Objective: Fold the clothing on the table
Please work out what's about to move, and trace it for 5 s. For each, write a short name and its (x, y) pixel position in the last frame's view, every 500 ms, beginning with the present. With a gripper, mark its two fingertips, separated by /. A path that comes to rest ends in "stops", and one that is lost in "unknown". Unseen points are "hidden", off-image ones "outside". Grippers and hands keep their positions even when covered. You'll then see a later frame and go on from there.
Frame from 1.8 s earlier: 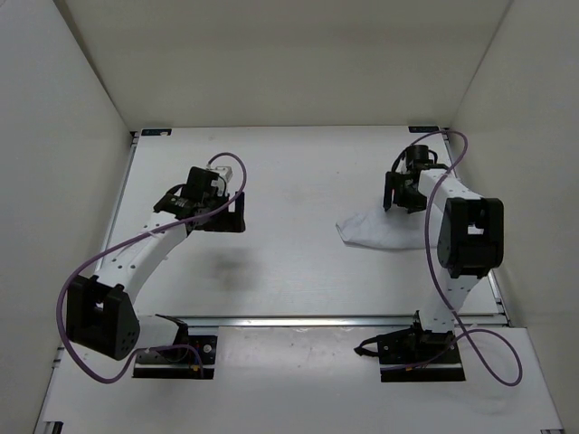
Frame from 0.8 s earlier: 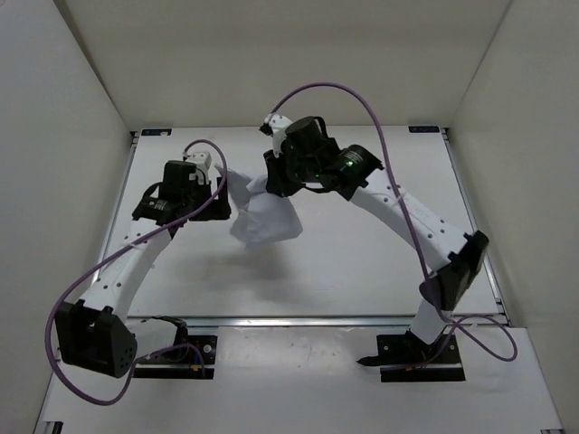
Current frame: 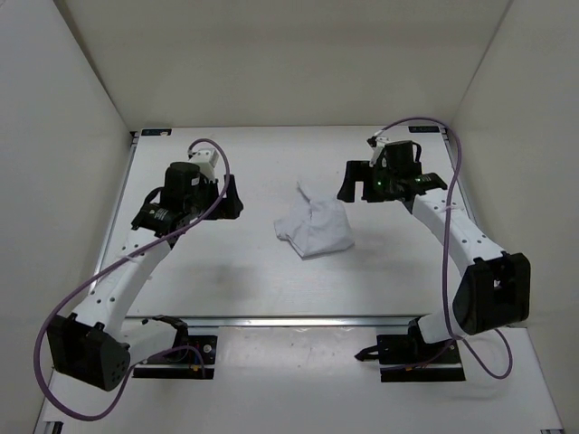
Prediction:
white cloth garment: (315, 226) (315, 226) (316, 225) (317, 224) (321, 224) (330, 224) (337, 222) (341, 221) (332, 224) (311, 197) (315, 204)
robot's left gripper: (213, 204)/(242, 205) (221, 214)/(248, 214) (219, 216)/(247, 216) (220, 217)/(247, 217) (217, 219)/(244, 218) (218, 218)/(245, 218) (219, 219)/(246, 218) (221, 219)/(247, 219) (228, 224)/(253, 224) (266, 229)/(286, 232) (277, 201)/(293, 209)
robot's right gripper: (339, 196)/(367, 195) (299, 212)/(324, 203) (321, 203)/(323, 202) (313, 204)/(330, 197) (318, 211)/(321, 210) (319, 211)/(335, 203) (342, 199)/(362, 192) (362, 211)/(379, 209) (351, 206)/(354, 206) (314, 173)/(316, 172) (314, 177)/(316, 177)

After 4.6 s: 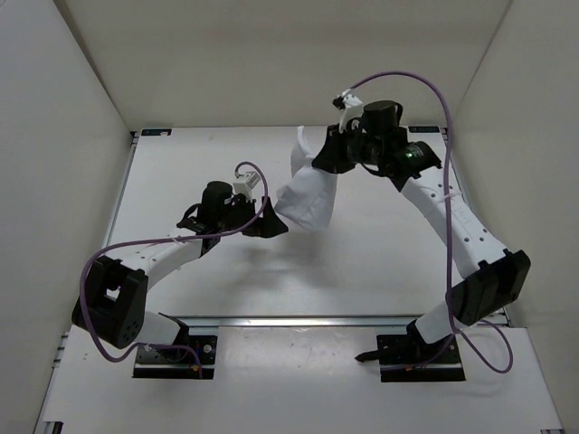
white cloth garment: (308, 192) (316, 206) (315, 204) (307, 196) (299, 189) (282, 203) (281, 223) (302, 240) (314, 245) stops
robot's left gripper: (268, 224)/(287, 228) (282, 201)/(297, 210) (299, 215)/(299, 215) (300, 147)/(300, 147) (267, 147)/(267, 147) (263, 157)/(263, 157) (243, 158)/(243, 158) (274, 190)/(295, 197) (262, 171)/(284, 174) (259, 198)/(279, 196) (260, 204)/(277, 202)
robot's right gripper: (314, 163)/(316, 162) (314, 178)/(316, 178) (315, 177)/(317, 176) (311, 169)/(312, 169) (335, 137)/(337, 137) (324, 163)/(327, 163) (302, 165)/(304, 163) (339, 191)/(341, 191) (343, 172)/(365, 173) (339, 182)/(358, 184) (341, 189)/(352, 190)

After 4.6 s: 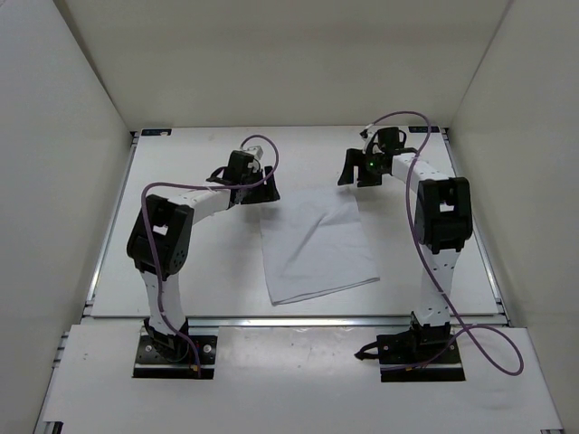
white cloth garment: (314, 245) (315, 240) (317, 236) (314, 227) (304, 242) (298, 262) (296, 275) (293, 276) (292, 274) (292, 268) (305, 241)
robot's left gripper: (259, 199)/(278, 197) (262, 204)/(278, 201) (274, 199)/(274, 199) (275, 110)/(275, 110) (248, 200)/(248, 200) (245, 234)/(245, 234) (245, 253)/(248, 253) (223, 232)/(249, 230) (225, 268)/(245, 264) (237, 272)/(244, 271) (257, 239)/(260, 238)
robot's right gripper: (339, 184)/(356, 185) (342, 191)/(351, 191) (346, 189)/(348, 189) (375, 98)/(378, 98) (368, 194)/(370, 193) (347, 228)/(349, 228) (344, 244)/(350, 244) (342, 238)/(366, 238) (336, 268)/(350, 269) (330, 265)/(332, 265) (348, 227)/(350, 227)

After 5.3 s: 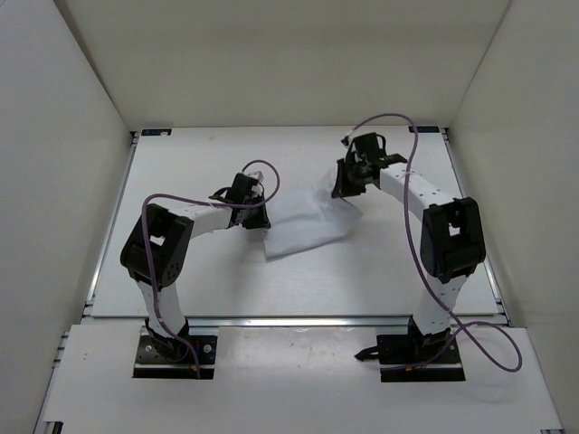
white cloth garment: (308, 218) (289, 223) (288, 227) (287, 232) (285, 237) (286, 242) (289, 248) (292, 254) stops
robot's left gripper: (266, 226)/(269, 225) (268, 224)/(271, 223) (264, 225)/(267, 224) (265, 228)/(268, 227) (268, 233)/(271, 233) (266, 237)/(268, 236) (269, 249)/(271, 248) (273, 252)/(275, 251) stops
robot's right gripper: (332, 196)/(334, 196) (279, 206)/(280, 206) (264, 209)/(285, 207) (307, 220)/(324, 220) (284, 244)/(294, 242) (297, 245)/(316, 242) (297, 240)/(317, 234) (301, 261)/(320, 252) (289, 273)/(305, 258) (285, 260)/(303, 242) (288, 267)/(299, 256)

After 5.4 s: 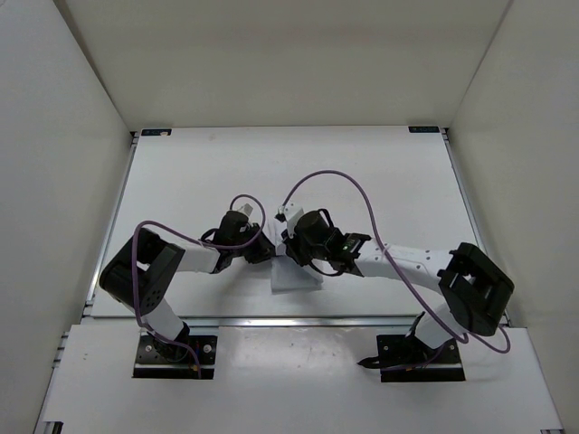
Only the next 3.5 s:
robot's left gripper: (278, 254)/(280, 253) (280, 259)/(282, 258) (278, 259)/(280, 257) (278, 259)/(280, 257) (263, 252)/(277, 245) (266, 242)/(268, 242) (269, 279)/(269, 279) (233, 215)/(256, 215)
robot's right gripper: (286, 252)/(288, 251) (279, 279)/(287, 269) (297, 255)/(307, 248) (295, 278)/(297, 278) (290, 276)/(294, 273) (344, 209)/(348, 209) (341, 238)/(345, 239) (350, 205)/(370, 209)

